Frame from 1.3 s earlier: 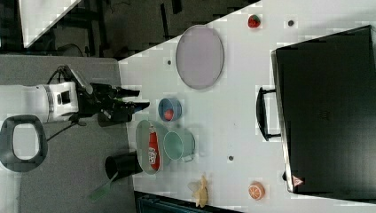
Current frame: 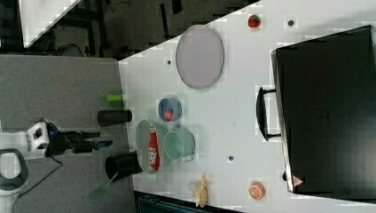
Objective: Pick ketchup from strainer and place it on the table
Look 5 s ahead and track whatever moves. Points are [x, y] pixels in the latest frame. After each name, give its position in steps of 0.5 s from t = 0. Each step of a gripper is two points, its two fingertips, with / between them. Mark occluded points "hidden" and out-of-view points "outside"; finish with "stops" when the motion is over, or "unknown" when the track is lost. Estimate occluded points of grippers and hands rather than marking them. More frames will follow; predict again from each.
red ketchup bottle: [153, 150] [153, 150] [153, 150] [154, 150] [152, 150] [139, 155] [125, 161] [130, 149] [140, 133] [150, 117] [177, 116]
black robot gripper: [100, 134]/[113, 142] [109, 146]/[117, 149] [130, 150]/[137, 150] [150, 147]/[156, 147] [152, 144]/[156, 145] [139, 151]/[143, 152] [126, 157]/[131, 158] [131, 146]/[136, 147] [141, 129]/[146, 130] [151, 111]/[157, 113] [178, 111]/[184, 113]

